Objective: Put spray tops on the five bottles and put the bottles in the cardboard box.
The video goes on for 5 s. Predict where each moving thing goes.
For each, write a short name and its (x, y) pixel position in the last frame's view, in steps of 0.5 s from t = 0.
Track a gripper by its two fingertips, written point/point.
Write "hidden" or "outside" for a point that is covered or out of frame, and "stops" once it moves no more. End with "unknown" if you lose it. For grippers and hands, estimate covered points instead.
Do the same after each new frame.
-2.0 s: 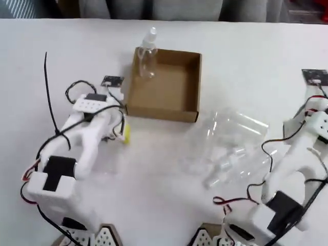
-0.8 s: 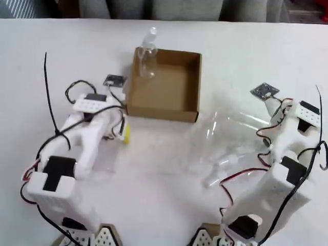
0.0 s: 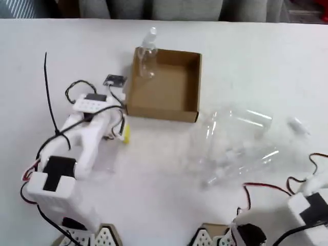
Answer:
clear plastic bottle: (106, 150) (106, 150) (106, 150) (106, 150) (106, 150) (106, 150) (104, 142) (99, 123) (118, 112) (136, 131) (140, 135)
white spray top: (298, 127) (305, 119) (305, 119) hidden hidden hidden hidden hidden (304, 64) (212, 50) (168, 49)
left gripper: (99, 141)/(127, 143) (99, 141)/(127, 143) (99, 141)/(127, 143) (99, 141)/(127, 143) (99, 141)/(127, 143) (99, 141)/(127, 143) (97, 133)/(125, 135) (91, 112)/(121, 114) (112, 93)/(140, 102) (136, 113)/(160, 125) (139, 118)/(162, 131)
right gripper: outside outside (309, 133)/(324, 119) (300, 132)/(315, 120) (301, 129)/(311, 120) (303, 123)/(310, 117) (304, 118)/(312, 113) outside (288, 78)/(311, 70) (197, 48)/(219, 52) (155, 47)/(176, 42)

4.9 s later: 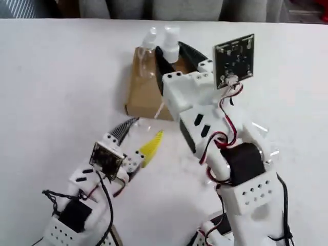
clear plastic bottle: (139, 134) (141, 136) (141, 137) (141, 137) (141, 137) (141, 138) (141, 138) (141, 138) (137, 132) (128, 122) (117, 93)
white spray top: (171, 49) (159, 49) (151, 66) (147, 88) (144, 112) (143, 113) (144, 115) (147, 117) (140, 112) (127, 105) (114, 69)
left gripper: (139, 118)/(162, 131) (140, 120)/(162, 133) (140, 120)/(162, 134) (140, 121)/(162, 134) (139, 121)/(162, 134) (139, 121)/(162, 134) (138, 121)/(162, 134) (138, 121)/(163, 133) (132, 115)/(159, 125) (119, 104)/(152, 113) (105, 70)/(143, 77)
right gripper: (157, 46)/(178, 42) (145, 48)/(167, 43) (139, 67)/(160, 60) (136, 90)/(155, 83) (133, 115)/(151, 107) (132, 117)/(150, 109) (133, 119)/(155, 109) (137, 121)/(171, 104) (159, 125)/(190, 112) (194, 134)/(215, 129) (206, 143)/(220, 140)

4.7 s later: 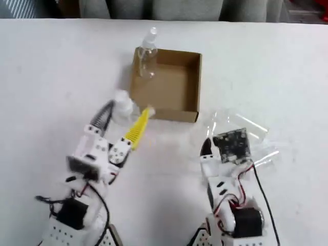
clear plastic bottle: (125, 118) (112, 76) (135, 63) (145, 74) (146, 75) (145, 74) (145, 72) (145, 73) (145, 74) (144, 77) (142, 78)
white spray top: (122, 101) (109, 47) (140, 36) (150, 52) (152, 54) (150, 52) (150, 50) (150, 50) (149, 51) (145, 54) (142, 54)
left gripper: (114, 100)/(149, 108) (99, 50)/(139, 57) (131, 40)/(158, 46) (138, 58)/(163, 63) (140, 59)/(164, 65) (139, 58)/(162, 63) (138, 56)/(162, 60) (138, 56)/(162, 61) (136, 58)/(161, 63) (133, 62)/(164, 73) (131, 63)/(164, 75)
right gripper: (209, 137)/(225, 135) (205, 146)/(216, 143) (204, 145)/(215, 143) stops

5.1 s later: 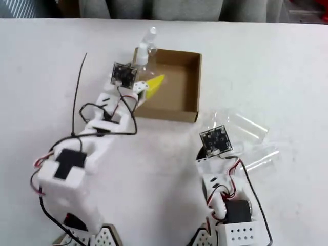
clear plastic bottle: (253, 162) (253, 162) (253, 162) (253, 162) (253, 162) (260, 163) (268, 164) hidden hidden hidden hidden
left gripper: (130, 63)/(164, 75) (117, 81)/(140, 88) (105, 104)/(120, 106) (97, 132)/(108, 135) (95, 138)/(105, 140) (96, 139)/(105, 141) stops
right gripper: (204, 146)/(213, 143) (207, 146)/(215, 144) (213, 147)/(221, 144) (243, 155)/(252, 146) (258, 161)/(261, 142) (260, 167)/(261, 146) (259, 175)/(259, 153) (260, 167)/(268, 148) (223, 155)/(241, 143) (184, 154)/(206, 146) (163, 159)/(184, 149)

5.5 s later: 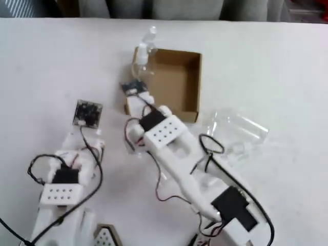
clear plastic bottle: (153, 166) (153, 166) (153, 167) (152, 167) (152, 167) (151, 167) (144, 167) (136, 168) (127, 169) (123, 171) (120, 172)
left gripper: (93, 140)/(101, 142) (100, 137)/(117, 142) (107, 134)/(133, 143) (117, 133)/(152, 145) (128, 138)/(160, 148) (129, 140)/(156, 147) (124, 143)/(153, 149) (119, 146)/(150, 151) (113, 149)/(147, 154) (111, 151)/(147, 159) (109, 151)/(149, 160)
right gripper: (141, 163)/(161, 153) (178, 159)/(197, 151) (214, 154)/(234, 150) (241, 151)/(260, 150) (232, 154)/(250, 153) (230, 156)/(247, 155) stops

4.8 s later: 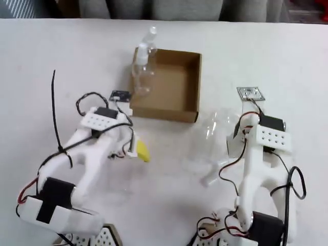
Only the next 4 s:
clear plastic bottle: (120, 172) (120, 172) (118, 171) (116, 169) (110, 163) (102, 155) (100, 151) stops
left gripper: (110, 152)/(148, 161) (108, 149)/(150, 158) (108, 151)/(144, 159) (108, 154)/(138, 161) (101, 150)/(130, 155) (92, 144)/(121, 147) (90, 141)/(119, 143) (88, 139)/(117, 141) (88, 139)/(117, 141)
right gripper: (229, 157)/(245, 156) (229, 157)/(245, 156) (229, 158)/(245, 156) (228, 159)/(245, 157) (231, 173)/(243, 162) (236, 190)/(241, 168) (230, 188)/(232, 167) (226, 185)/(226, 167) (226, 181)/(226, 165)

